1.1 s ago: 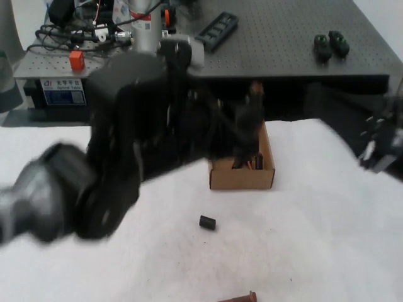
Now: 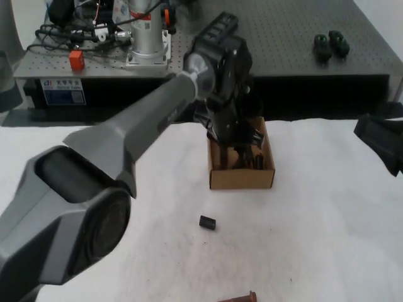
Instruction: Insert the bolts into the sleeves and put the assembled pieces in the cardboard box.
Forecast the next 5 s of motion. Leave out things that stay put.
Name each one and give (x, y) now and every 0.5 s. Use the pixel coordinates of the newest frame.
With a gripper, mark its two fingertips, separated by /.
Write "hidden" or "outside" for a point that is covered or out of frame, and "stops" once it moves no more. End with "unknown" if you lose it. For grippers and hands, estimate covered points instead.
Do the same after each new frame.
brown bolt: (237, 299) (237, 299) (237, 299) (237, 299) (224, 286) (161, 213) (112, 160) (96, 147) (100, 152) (134, 136) (195, 132)
black sleeve: (208, 223) (208, 223) (208, 223) (208, 223) (208, 223) (208, 223) (208, 223) (208, 223) (205, 222) (224, 197) (231, 182)
left gripper: (249, 165)/(224, 165) (223, 208)/(237, 205) (255, 301)/(258, 284) (242, 301)/(243, 296) (231, 286)/(230, 282) (168, 208)/(167, 201) (121, 150)/(119, 142) (106, 136)/(104, 128) (110, 139)/(107, 131) (143, 124)/(141, 117) (203, 120)/(201, 112)
right gripper: (355, 131)/(361, 121) (336, 151)/(339, 142) (334, 154)/(336, 145) (334, 154)/(336, 145) (322, 158)/(327, 150) (266, 180)/(279, 176) (218, 205)/(234, 202) (198, 232)/(211, 221) (197, 238)/(207, 229) (218, 208)/(223, 201) (225, 197)/(227, 187)

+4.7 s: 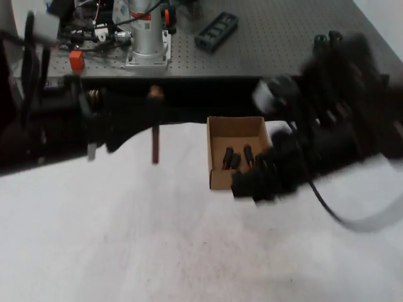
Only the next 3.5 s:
brown bolt: (156, 125) (222, 138) (222, 118) (221, 113) (222, 112) (225, 115) (235, 115) (256, 81)
black sleeve: (239, 180) (226, 183) (224, 180) (221, 167) (220, 158) (222, 146) (233, 114) (256, 73)
left gripper: (164, 113)/(161, 106) (230, 125)/(227, 117) (229, 105)/(227, 97) (228, 99)/(226, 91) (230, 98)/(228, 90) (232, 100)/(229, 91) (231, 112)/(223, 99) (215, 138)/(208, 127)
right gripper: (234, 191)/(235, 182) (219, 200)/(221, 191) (218, 197)/(219, 188) (213, 184)/(216, 174) (213, 175)/(215, 166) (215, 162)/(217, 152) (225, 123)/(228, 115) (247, 81)/(249, 74)

